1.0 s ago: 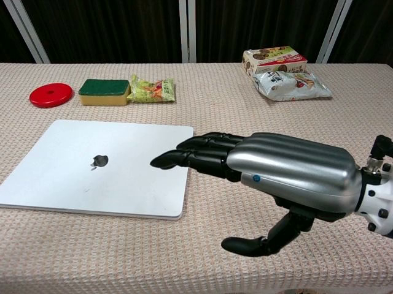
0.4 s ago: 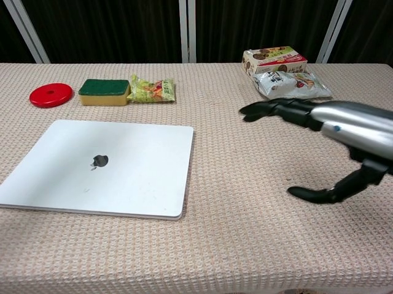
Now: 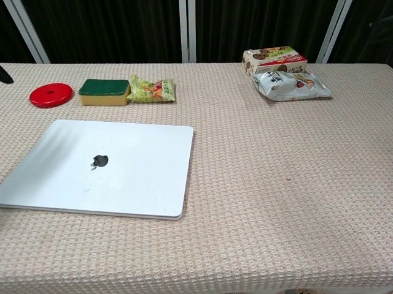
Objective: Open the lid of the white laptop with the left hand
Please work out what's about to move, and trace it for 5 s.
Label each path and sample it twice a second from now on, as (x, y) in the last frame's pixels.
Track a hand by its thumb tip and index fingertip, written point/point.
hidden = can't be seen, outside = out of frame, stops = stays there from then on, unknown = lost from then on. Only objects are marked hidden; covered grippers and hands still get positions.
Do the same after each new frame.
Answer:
white laptop: (102, 168) (102, 168) (102, 168) (103, 167) (104, 163) (108, 156) (114, 142) (113, 129) (113, 128) (115, 129) (120, 135)
left robot hand: outside (60, 194)/(99, 146) (66, 213)/(104, 165) (75, 210)/(108, 163) (78, 204)/(108, 160) (84, 188)/(111, 150) (89, 152)/(111, 123) (94, 124)/(113, 93) (96, 122)/(115, 90) (98, 121)/(118, 89) (94, 102)/(113, 71)
right robot hand: outside outside outside outside outside outside outside (316, 193)/(266, 129) (246, 189)/(202, 135) (217, 187)/(178, 140) (205, 198)/(167, 157)

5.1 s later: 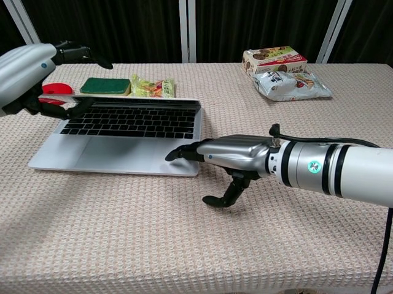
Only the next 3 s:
white laptop: (120, 136) (120, 113) (121, 93) (122, 86) stops
left robot hand: (94, 99)/(112, 68) (92, 58)/(109, 30) (97, 23)/(109, 0) (84, 10)/(95, 0) (48, 3)/(61, 0) (26, 18)/(37, 0) outside
right robot hand: (203, 199)/(166, 159) (196, 198)/(160, 160) (191, 196)/(157, 159) (191, 196)/(156, 158) (193, 197)/(159, 158) (238, 165)/(195, 109) outside

